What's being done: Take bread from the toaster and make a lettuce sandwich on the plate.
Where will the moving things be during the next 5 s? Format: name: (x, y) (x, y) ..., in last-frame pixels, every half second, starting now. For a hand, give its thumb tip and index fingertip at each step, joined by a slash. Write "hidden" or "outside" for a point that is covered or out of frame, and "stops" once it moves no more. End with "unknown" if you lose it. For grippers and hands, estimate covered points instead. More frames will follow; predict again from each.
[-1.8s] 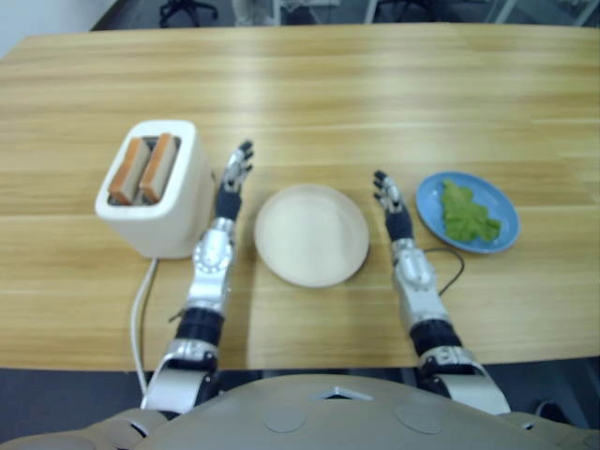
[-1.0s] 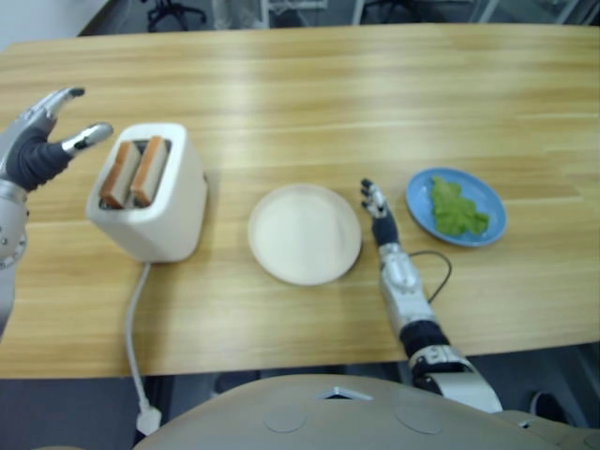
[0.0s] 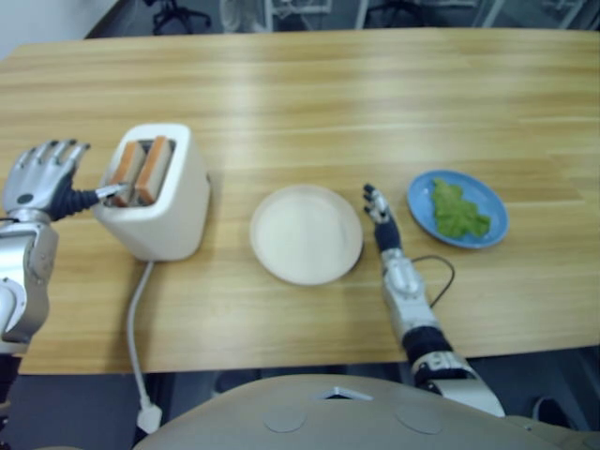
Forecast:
bread slice: (130, 177) (128, 176) (115, 173) (81, 144) (81, 123) (197, 144) (247, 181) (297, 219) (317, 234) stops
bread slice: (157, 174) (157, 174) (142, 178) (142, 178) (142, 178) hidden hidden (142, 178) stops
left robot hand: (127, 188)/(89, 145) (142, 200)/(103, 156) (120, 190)/(97, 161) (67, 129)/(50, 117) (53, 83)/(35, 85) (176, 106)/(142, 102) (235, 147)/(207, 130) (295, 188)/(272, 158) (301, 198)/(282, 165) (271, 189)/(254, 156) (268, 189)/(251, 157)
right robot hand: (378, 201)/(367, 186) (378, 201)/(367, 186) (378, 202)/(367, 187) (377, 202)/(366, 187) (376, 202)/(365, 188) (375, 203)/(365, 188) (372, 207)/(367, 188) (369, 210)/(369, 188) (386, 197)/(394, 163) (417, 172)/(433, 123) (433, 188)/(452, 142)

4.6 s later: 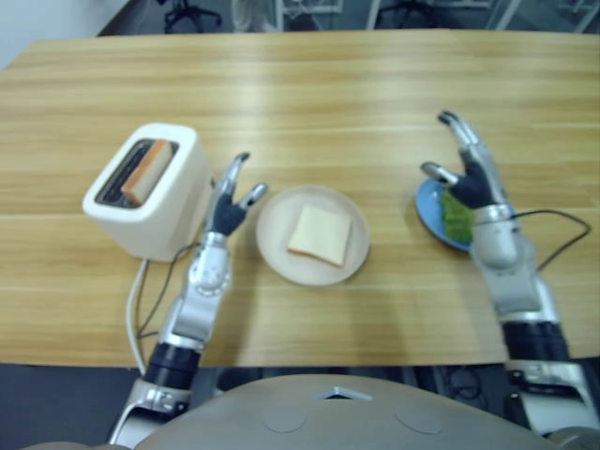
green lettuce leaf: (461, 212) (460, 211) (460, 210) (463, 207) (469, 204) (468, 186) (441, 154) (370, 169) (324, 204) (313, 222) (310, 228)
blue plate: (459, 210) (459, 209) (459, 208) (462, 205) (466, 200) stops
left robot hand: (265, 187)/(248, 155) (269, 190)/(252, 157) (272, 193)/(255, 159) (275, 195)/(257, 162) (276, 197)/(259, 164) (278, 200)/(261, 167) (279, 201)/(262, 169) (276, 200)/(259, 168) stops
right robot hand: (423, 167)/(441, 114) (436, 194)/(455, 149) (449, 221)/(470, 184) (460, 226)/(477, 197) (471, 217)/(481, 196) (477, 196)/(481, 180) (454, 168)/(457, 149) (387, 182)/(388, 162) (341, 214)/(340, 196) (324, 240)/(322, 208) (330, 237)/(333, 190)

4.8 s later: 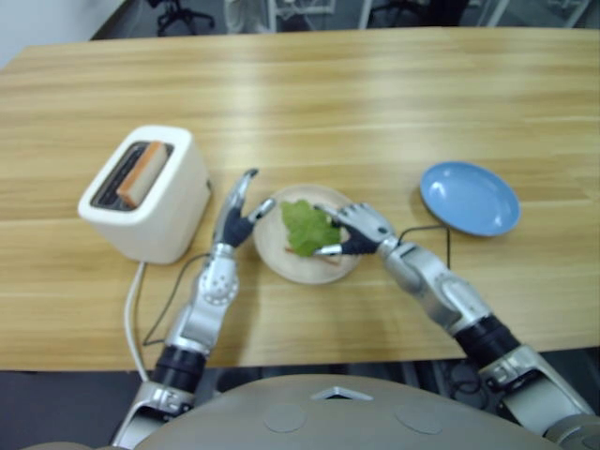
bread slice: (142, 178) (142, 178) (142, 178) (142, 178) (141, 177) (161, 173) (213, 164) (265, 156) (288, 182) (311, 208) (317, 218)
left robot hand: (275, 201)/(257, 171) (271, 195)/(254, 157) (214, 167)/(182, 114) (160, 161)/(116, 108) (155, 188)/(124, 160) (163, 182)/(140, 164) (204, 166)/(186, 149) (246, 150)/(232, 134) (275, 170)/(266, 155) (304, 190)/(300, 175) (310, 200)/(307, 185)
right robot hand: (316, 252)/(315, 206) (351, 215)/(360, 165) (378, 192)/(382, 156) (391, 185)/(385, 162) (391, 185)/(385, 162) (390, 186)/(386, 163) (390, 187)/(387, 164) (390, 188)/(389, 166) (393, 188)/(392, 167) (396, 188)/(395, 168) (363, 225)/(359, 192)

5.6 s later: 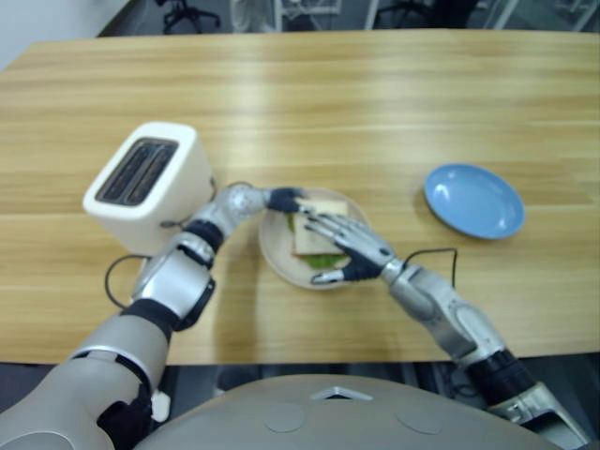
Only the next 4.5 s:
bread slice: (322, 240) (321, 240) (320, 240) (320, 240) (320, 240) (320, 240) (315, 223) (308, 194) (303, 171) (302, 171)
bread slice: (320, 227) (318, 227) (315, 228) (314, 227) (314, 226) (313, 225) (309, 208) (303, 180) (297, 158) (295, 157)
green lettuce leaf: (316, 237) (315, 236) (313, 236) (312, 235) (312, 235) (312, 235) (308, 219) (302, 192) (296, 170) (294, 170)
beige plate: (315, 239) (314, 238) (312, 238) (311, 237) (311, 237) (311, 237) (308, 220) (303, 192) (298, 168) (296, 167)
left robot hand: (312, 210)/(307, 195) (296, 173)/(295, 150) (279, 136)/(283, 106) (263, 143)/(270, 112) (247, 215)/(255, 195) (232, 288)/(241, 278) (237, 287)/(242, 281) (255, 238)/(253, 230) (266, 194)/(262, 184) (247, 172)/(259, 157)
right robot hand: (312, 280)/(305, 226) (311, 283)/(303, 230) (310, 285)/(302, 234) (319, 289)/(310, 244) (342, 295)/(333, 263) (365, 301)/(356, 282) (364, 282)/(357, 267) (347, 245)/(343, 229) (345, 207)/(341, 190) (407, 165)/(387, 148)

